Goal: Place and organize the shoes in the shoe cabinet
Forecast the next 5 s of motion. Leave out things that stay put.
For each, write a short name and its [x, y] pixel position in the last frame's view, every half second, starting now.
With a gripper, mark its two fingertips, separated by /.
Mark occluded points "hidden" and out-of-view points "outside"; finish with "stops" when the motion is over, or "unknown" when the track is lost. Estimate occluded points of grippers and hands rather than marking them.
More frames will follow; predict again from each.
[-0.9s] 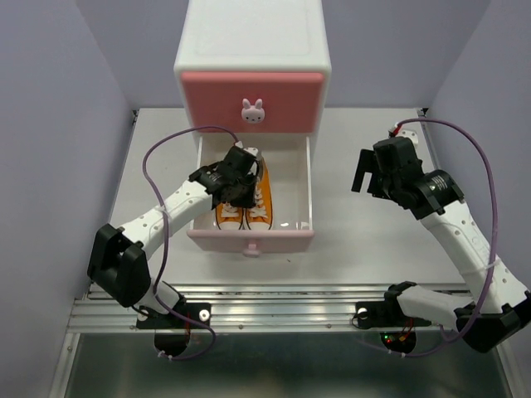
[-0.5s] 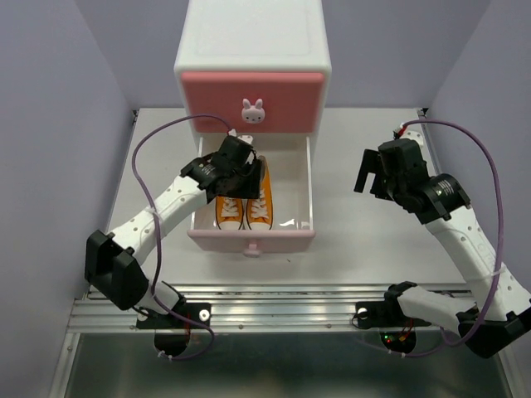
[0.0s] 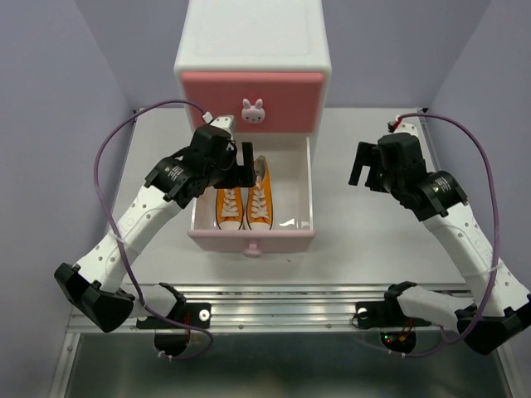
robot's left gripper: [226, 177]/[255, 177] [221, 182]/[251, 181] [225, 176]/[255, 174] [230, 179]/[258, 177] [235, 184]/[262, 183] [254, 192]/[258, 192] [257, 194]/[257, 194] [255, 193]/[255, 193] [254, 192]/[255, 192] [245, 187]/[261, 187] [229, 163]/[257, 161]
robot's right gripper: [353, 172]/[386, 177] [347, 166]/[379, 170] [348, 165]/[380, 169] [348, 164]/[380, 169] [349, 166]/[382, 171] [354, 173]/[387, 177] [357, 173]/[391, 179] [359, 177]/[392, 182] [360, 178]/[393, 183] [360, 179]/[393, 184] [352, 119]/[385, 127]

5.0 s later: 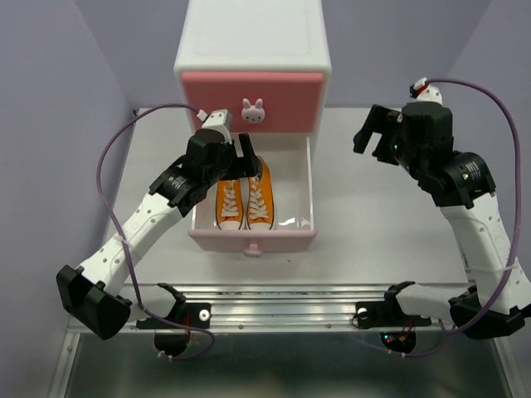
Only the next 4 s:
right orange sneaker: [260, 193] [260, 193] [260, 193] [260, 193] [261, 190] [262, 161] hidden hidden hidden
left orange sneaker: [229, 192] [229, 192] [229, 192] [229, 192] [230, 189] [231, 160] hidden hidden hidden
light pink drawer: [252, 193] [252, 193] [252, 193] [252, 193] [253, 190] [254, 170] [258, 148] stops
robot's left gripper: [232, 163]/[258, 161] [222, 169]/[251, 171] [250, 254]/[274, 265] [230, 280]/[258, 284] [234, 260]/[264, 258] [233, 213]/[262, 206] [246, 165]/[272, 158] [209, 155]/[235, 140] [116, 145]/[141, 122]
robot's right gripper: [356, 136]/[389, 144] [274, 34]/[303, 30] [253, 44]/[282, 34] [253, 47]/[283, 34] [253, 50]/[283, 34] [255, 51]/[285, 34] [257, 51]/[288, 35] [290, 36]/[324, 37] [391, 68]/[422, 83]

